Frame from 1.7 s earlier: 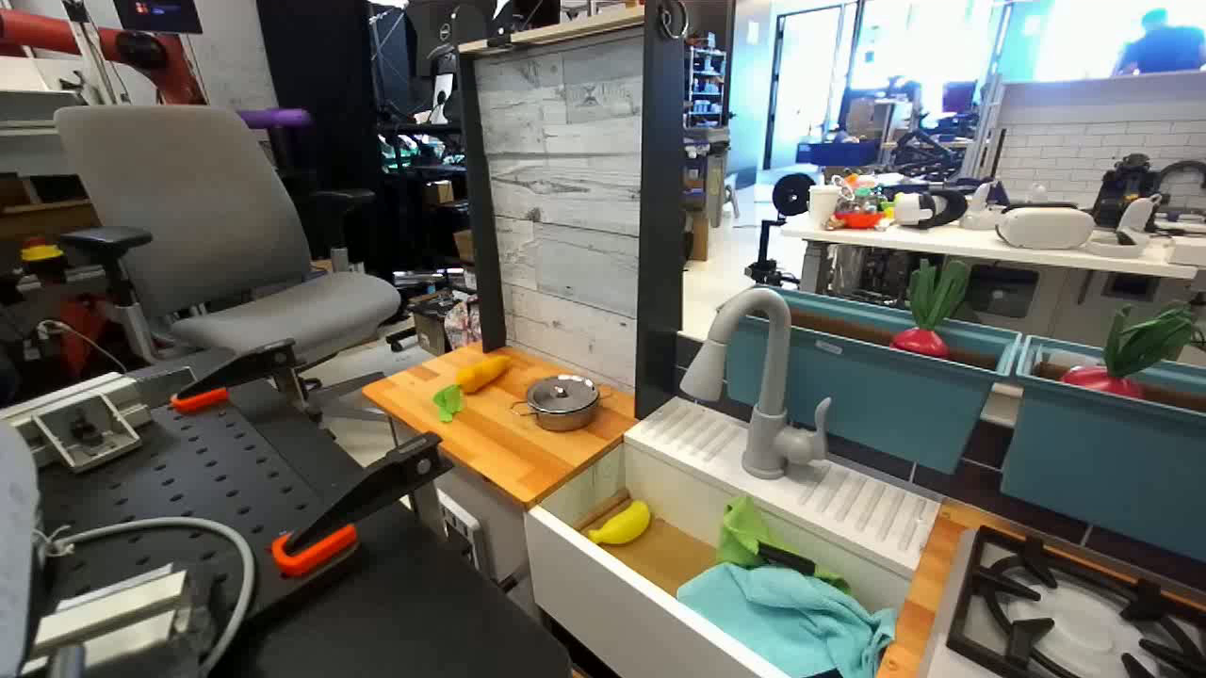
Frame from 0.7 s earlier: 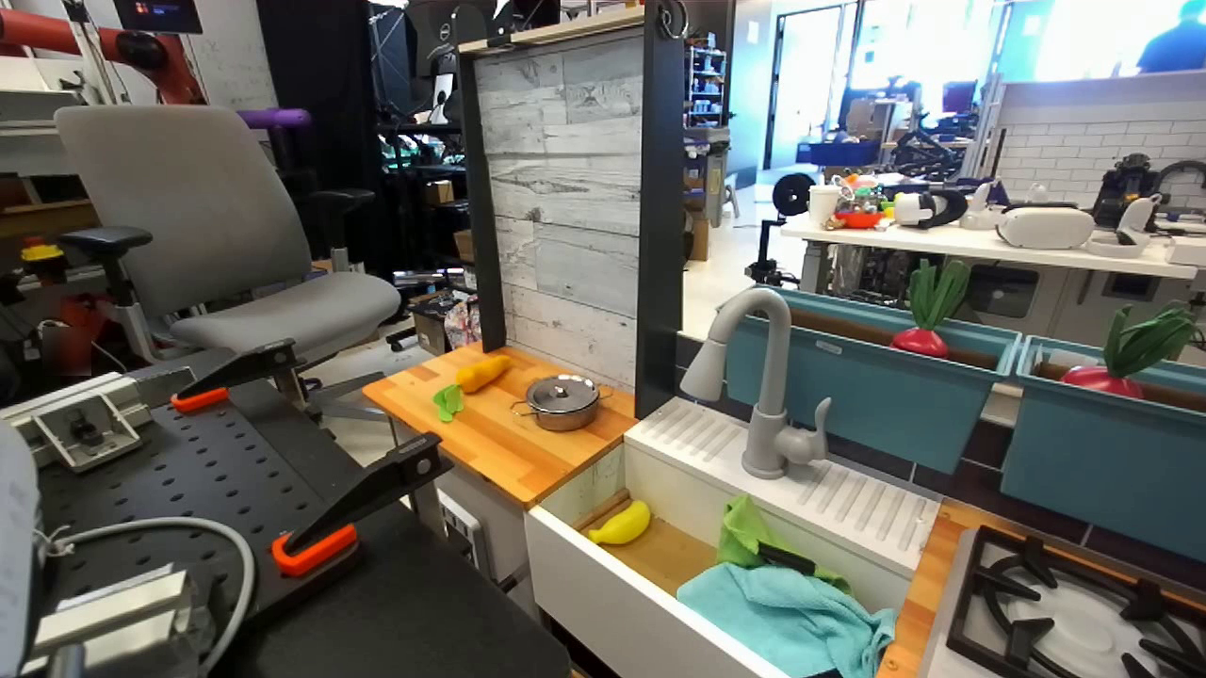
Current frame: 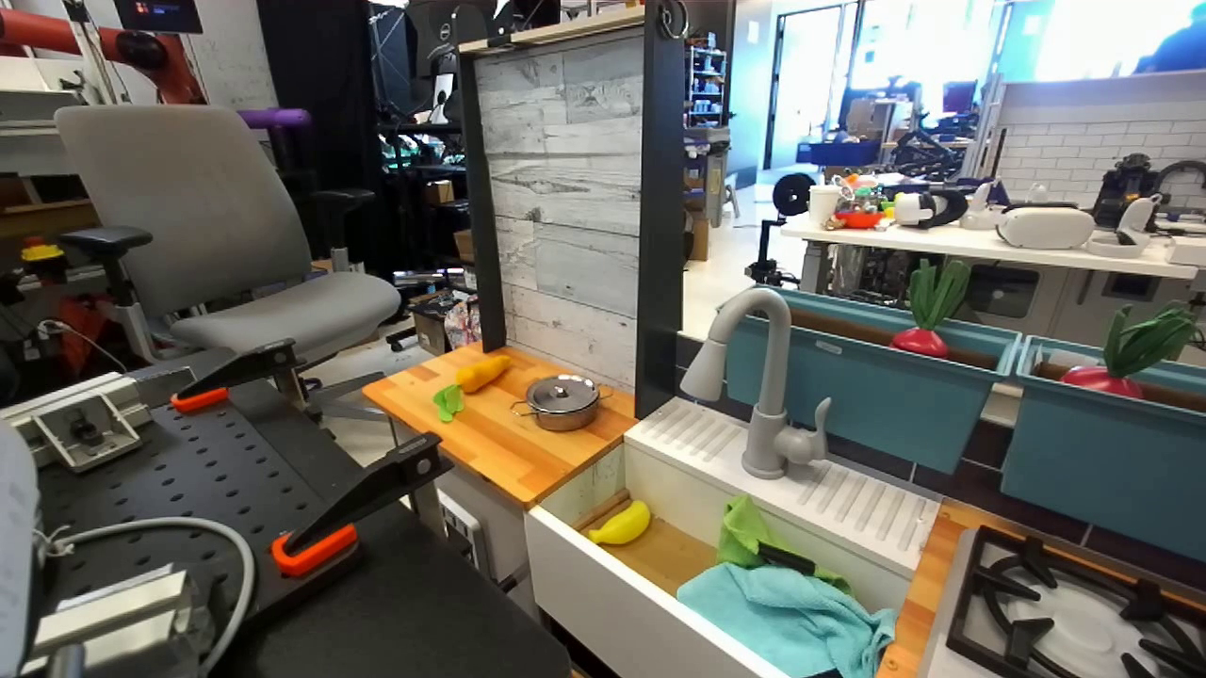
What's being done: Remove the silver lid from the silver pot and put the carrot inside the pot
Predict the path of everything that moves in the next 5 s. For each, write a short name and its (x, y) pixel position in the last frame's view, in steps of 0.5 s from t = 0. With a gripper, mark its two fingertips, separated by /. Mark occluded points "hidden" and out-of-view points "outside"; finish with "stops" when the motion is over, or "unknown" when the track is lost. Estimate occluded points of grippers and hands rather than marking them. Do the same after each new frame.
gripper: outside (463, 59)/(443, 49) (528, 220)/(508, 197) (584, 337)/(564, 302) (578, 400)/(559, 362) (570, 416)/(553, 382) (574, 407)/(567, 395) (571, 408)/(570, 408) (580, 402)/(570, 385) (586, 394)/(564, 361) (574, 395)/(558, 371)

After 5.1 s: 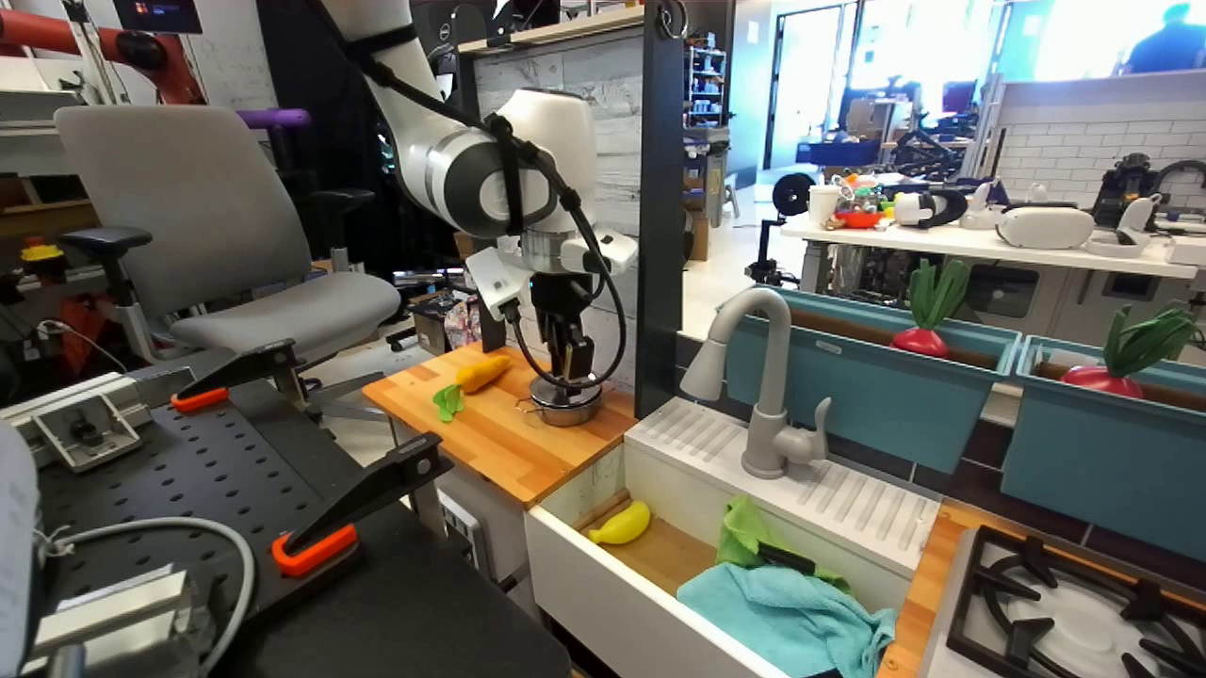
silver pot lid: (565, 390) (568, 390) (571, 390) (571, 390) (572, 391) (574, 391) (561, 385) (516, 391) (488, 433) stops
gripper: (572, 395)/(559, 376) (573, 387)/(570, 383) (572, 388)/(569, 383) (579, 394)/(562, 370) (578, 398)/(560, 371) (574, 396)/(567, 387) (565, 384)/(560, 377) (514, 392)/(508, 387) (486, 434)/(479, 429) (486, 434)/(478, 430) (499, 429)/(482, 419)

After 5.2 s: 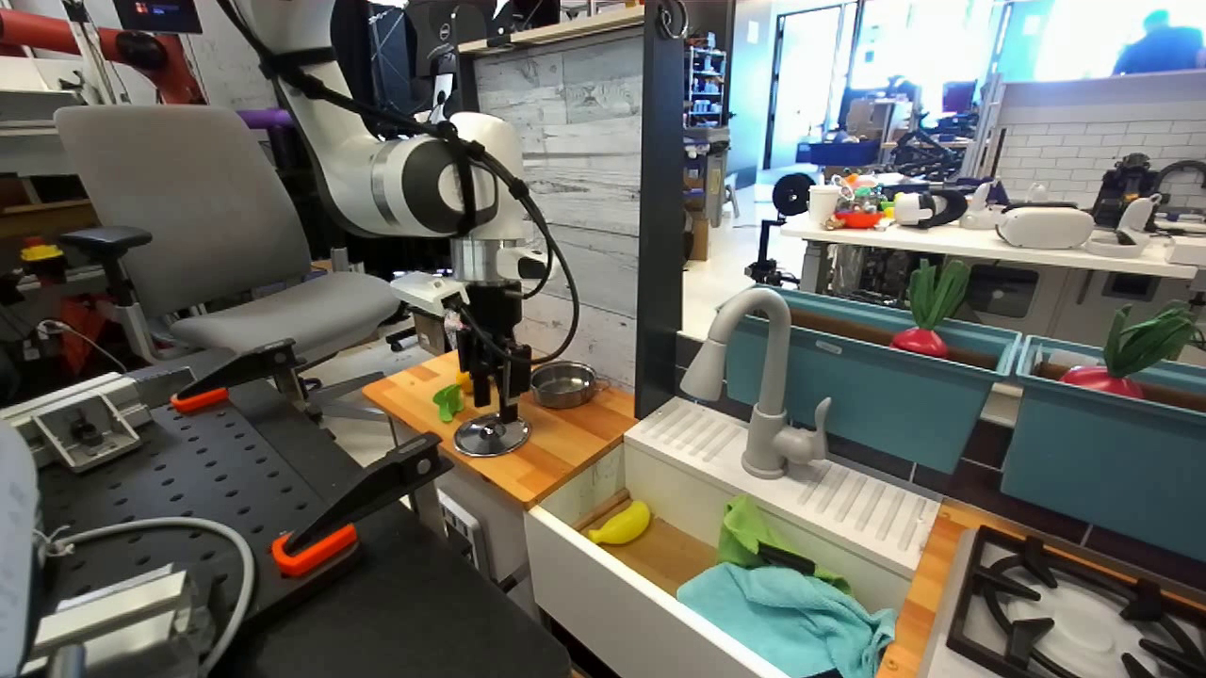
orange toy carrot with green leaves: (473, 380) (473, 380) (473, 380) (473, 380) (480, 371) (494, 353) (507, 335) (527, 340) (550, 362) (569, 378) (570, 377)
gripper: (507, 421)/(483, 407) (505, 373)/(473, 356) (483, 356)/(452, 338) (488, 375)/(459, 356) (485, 384)/(472, 376) (480, 373)/(477, 371) (492, 339)/(489, 337) (538, 329)/(535, 327) (567, 348)/(564, 345) (570, 379)/(567, 376) (576, 392)/(559, 380)

